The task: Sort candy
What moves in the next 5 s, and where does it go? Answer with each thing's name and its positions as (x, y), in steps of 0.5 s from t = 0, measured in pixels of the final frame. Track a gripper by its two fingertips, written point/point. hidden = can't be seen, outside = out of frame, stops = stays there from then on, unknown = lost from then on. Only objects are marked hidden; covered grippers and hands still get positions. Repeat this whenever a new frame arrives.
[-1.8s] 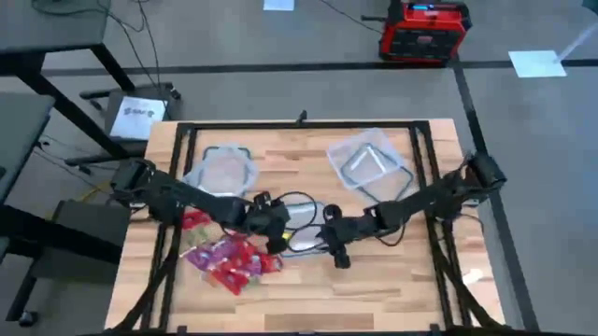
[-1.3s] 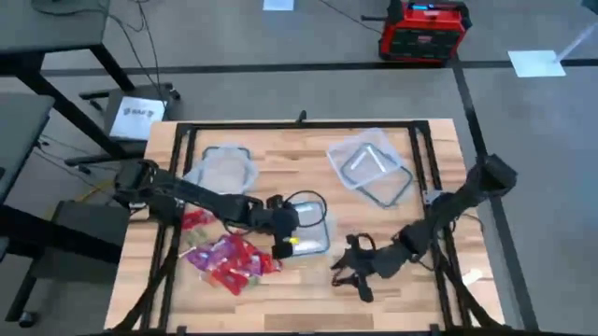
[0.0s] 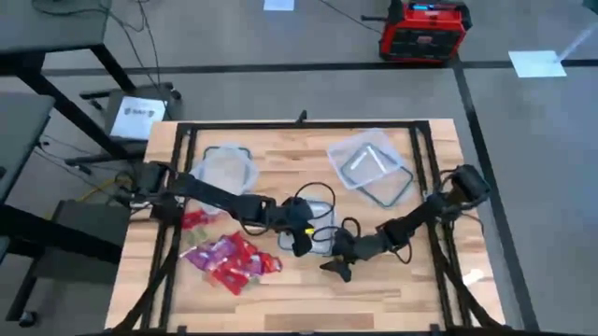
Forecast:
small clear lid with blue rim: (307, 227) (301, 243) (291, 233) (291, 223) (289, 224) (292, 222) (285, 219) (279, 220) (285, 216) (292, 215) (298, 215)
small clear plastic container: (307, 228) (301, 243) (291, 234) (291, 225) (289, 226) (292, 224) (285, 221) (279, 222) (285, 218) (292, 217) (298, 217)
robot's left gripper: (306, 236)/(306, 236) (306, 242)/(306, 242) (304, 239)/(304, 239) (296, 234)/(296, 234) (295, 234)/(295, 234) (296, 234)/(296, 234) (300, 231)/(300, 231) (271, 210)/(271, 210) (283, 225)/(283, 225) (291, 230)/(291, 230) (296, 217)/(296, 217)
robot's right gripper: (318, 263)/(321, 253) (322, 262)/(325, 251) (324, 271)/(325, 258) (315, 256)/(314, 243) (311, 246)/(310, 233) (317, 259)/(311, 248) (325, 271)/(317, 263) (294, 233)/(294, 228) (308, 211)/(308, 210) (326, 232)/(327, 232) (323, 248)/(326, 239)

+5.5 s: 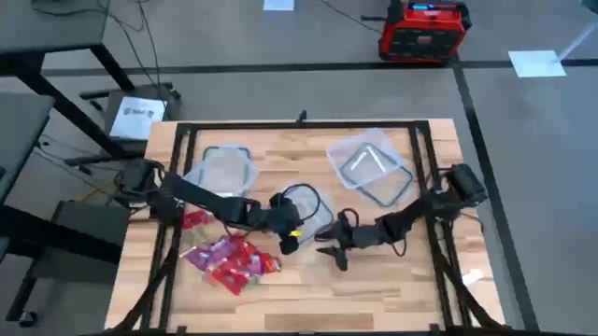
small clear lid with blue rim: (304, 216) (301, 220) (298, 220) (299, 215) (301, 216) (298, 217) (285, 217) (286, 215) (284, 214) (287, 214) (290, 222)
small clear plastic container: (304, 217) (301, 221) (298, 222) (299, 217) (301, 217) (298, 219) (285, 219) (286, 217) (284, 216) (287, 216) (290, 223)
robot's left gripper: (299, 225)/(299, 225) (300, 229)/(300, 229) (301, 228)/(301, 228) (306, 227)/(306, 227) (309, 229)/(309, 229) (312, 229)/(312, 229) (301, 224)/(301, 224) (290, 219)/(290, 219) (294, 223)/(294, 223) (296, 224)/(296, 224) (296, 230)/(296, 230)
robot's right gripper: (316, 248)/(318, 237) (322, 232)/(323, 222) (321, 243)/(320, 233) (315, 242)/(313, 233) (327, 256)/(324, 250) (323, 238)/(322, 232) (321, 237)/(321, 230) (320, 238)/(319, 231) (309, 231)/(309, 225) (302, 235)/(302, 228) (309, 237)/(308, 231)

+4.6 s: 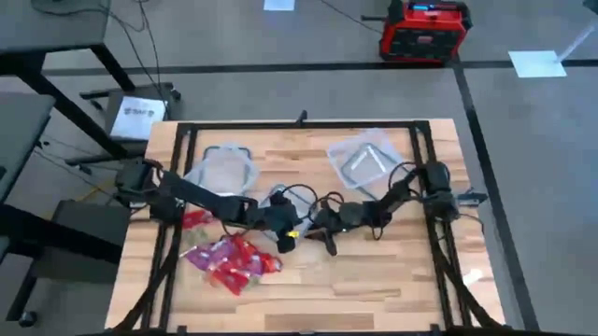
small clear lid with blue rim: (289, 215) (291, 224) (285, 231) (286, 237) (283, 241) (281, 248) (282, 242) (281, 235) (280, 234) (280, 233) (282, 228)
small clear plastic container: (289, 217) (291, 225) (285, 232) (286, 238) (283, 242) (281, 249) (282, 244) (281, 236) (280, 235) (280, 234) (281, 230)
small red candy packet: (270, 264) (270, 264) (269, 265) (268, 266) (268, 271) (268, 279) stops
purple candy packet: (249, 265) (249, 265) (249, 266) (251, 267) (250, 270) (246, 276) stops
robot's left gripper: (296, 227)/(296, 227) (297, 233)/(297, 233) (298, 240)/(298, 240) (298, 243)/(298, 243) (299, 243)/(299, 243) (298, 242)/(298, 242) (299, 241)/(299, 241) (304, 237)/(304, 237) (294, 230)/(294, 230) (263, 221)/(263, 221) (258, 222)/(258, 222)
robot's right gripper: (302, 234)/(302, 227) (311, 240)/(309, 234) (309, 238)/(305, 229) (324, 248)/(319, 239) (315, 247)/(312, 238) (310, 254)/(306, 245) (318, 260)/(313, 256) (330, 263)/(325, 261) (321, 238)/(319, 232) (311, 216)/(312, 209) (302, 216)/(303, 210)

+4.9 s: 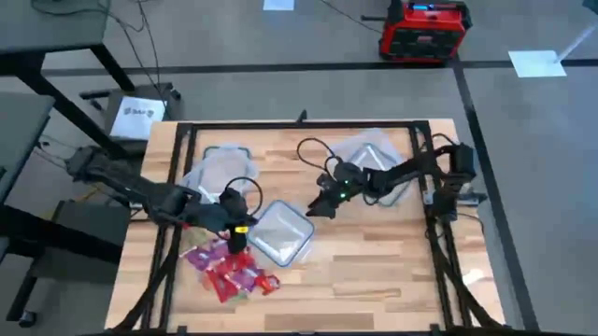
small clear lid with blue rim: (280, 232) (287, 208) (293, 184) (301, 156) (308, 128) (306, 136) (303, 150) (301, 157) (302, 161) stops
small clear plastic container: (280, 233) (281, 215) (282, 197) (283, 183) (283, 183) (283, 195) (284, 211) stops
robot's left gripper: (258, 222)/(258, 222) (258, 222)/(258, 222) (259, 222)/(259, 222) (261, 222)/(261, 222) (275, 182)/(275, 182) (283, 215)/(283, 215) (288, 225)/(288, 225) (289, 224)/(289, 224) (288, 224)/(288, 224) (283, 227)/(283, 227) (270, 224)/(270, 224)
robot's right gripper: (305, 215)/(306, 209) (297, 209)/(297, 208) (302, 185)/(302, 185) (314, 140)/(314, 140) (323, 120)/(323, 120) (315, 128)/(315, 128) (298, 157)/(298, 157) (296, 163)/(296, 163) (296, 178)/(297, 169) (300, 198)/(302, 187) (298, 190)/(299, 188)

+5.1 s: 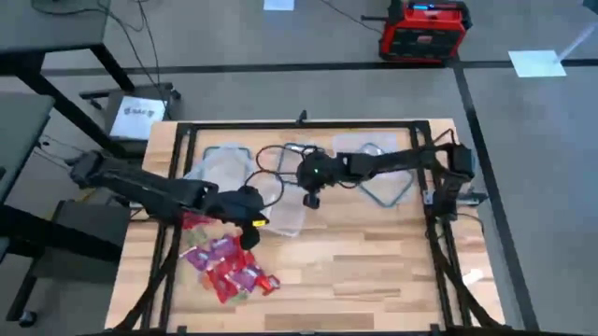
small clear plastic container: (282, 209) (291, 204) (299, 199) (299, 203) (301, 202) (302, 182) (302, 164) stops
robot's left gripper: (269, 221)/(269, 221) (264, 215)/(264, 215) (263, 215)/(263, 215) (263, 215)/(263, 215) (262, 215)/(262, 215) (262, 215)/(262, 215) (262, 215)/(262, 215) (262, 215)/(262, 215) (263, 220)/(263, 221) (267, 257)/(266, 262) (271, 281)/(271, 287)
robot's right gripper: (298, 184)/(298, 183) (294, 189)/(294, 187) (296, 202)/(297, 193) (296, 179)/(297, 170) (307, 190)/(307, 185) (296, 157)/(297, 157) (303, 145)/(303, 143) (317, 146)/(317, 137) (318, 232)/(316, 224) (320, 256)/(319, 247) (325, 262)/(326, 252)

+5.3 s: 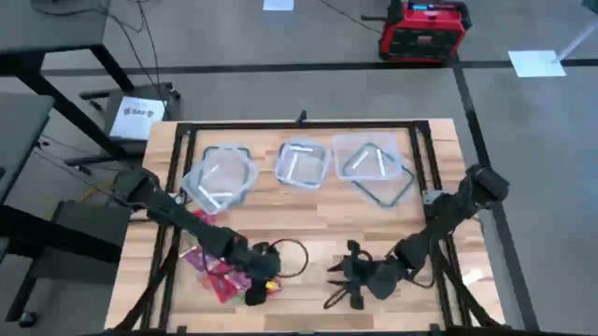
small red candy packet: (268, 284) (271, 278) (286, 270) (298, 220) (301, 170) (298, 162) (296, 168) stops
robot's left gripper: (274, 281)/(273, 290) (272, 272)/(271, 282) (278, 265)/(278, 269) (292, 237)/(292, 238) (303, 159)/(304, 160) (285, 161)/(289, 167) (261, 224)/(262, 232) (251, 251)/(252, 259) (243, 255)/(243, 258) (252, 250)/(252, 251) (304, 234)/(304, 237)

